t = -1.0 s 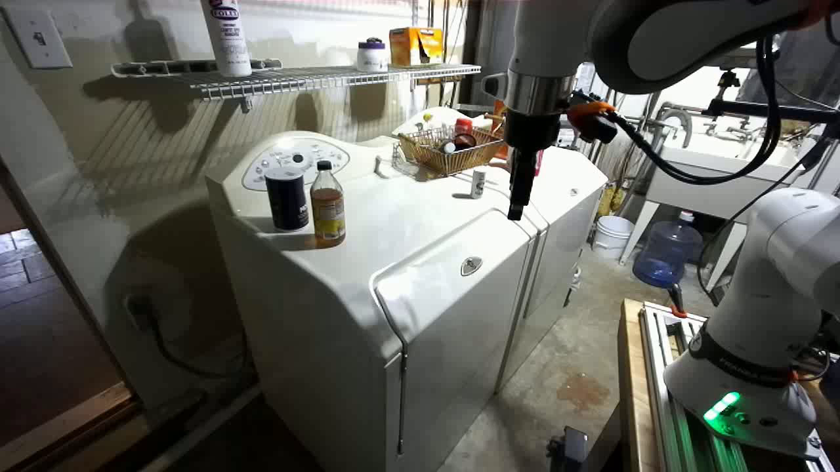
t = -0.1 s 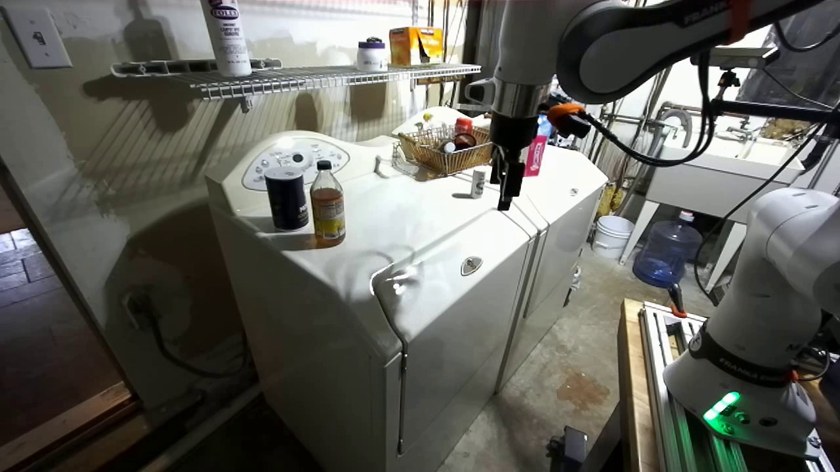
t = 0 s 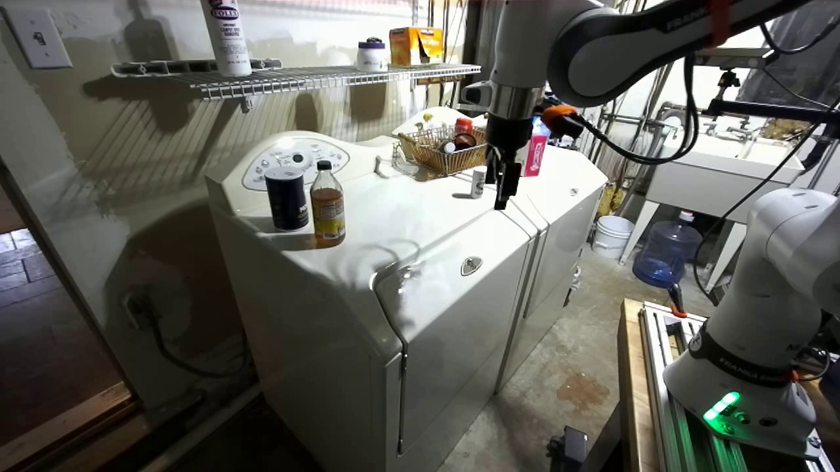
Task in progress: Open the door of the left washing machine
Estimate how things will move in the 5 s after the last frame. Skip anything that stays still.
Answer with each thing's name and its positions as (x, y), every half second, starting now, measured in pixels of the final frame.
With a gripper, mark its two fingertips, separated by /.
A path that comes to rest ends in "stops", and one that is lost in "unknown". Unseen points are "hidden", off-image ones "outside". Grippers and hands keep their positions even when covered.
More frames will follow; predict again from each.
gripper: (490, 183)/(498, 207) (465, 210)/(484, 227) (462, 212)/(481, 229) (455, 222)/(475, 239) (463, 232)/(483, 248) (461, 236)/(481, 252) (465, 238)/(485, 253) (468, 234)/(487, 249) (468, 237)/(488, 250) stops

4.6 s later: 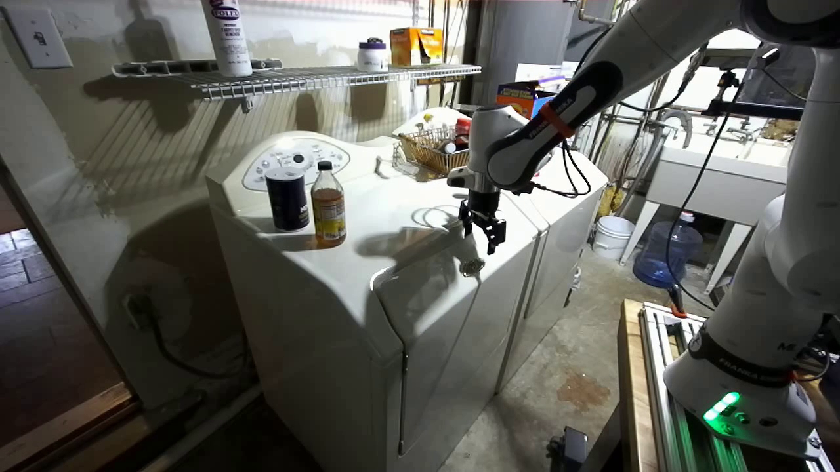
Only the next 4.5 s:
white washing machine door: (455, 330) (456, 330) (456, 330) (458, 331) (466, 334) (488, 343) (505, 349) stops
gripper: (469, 237)/(490, 252) (468, 236)/(492, 253) (468, 235)/(491, 252) (470, 235)/(496, 250) (471, 236)/(498, 250) (507, 267)/(539, 278) (551, 287)/(588, 290) (544, 280)/(578, 285) (537, 251)/(562, 257) (527, 226)/(536, 235)

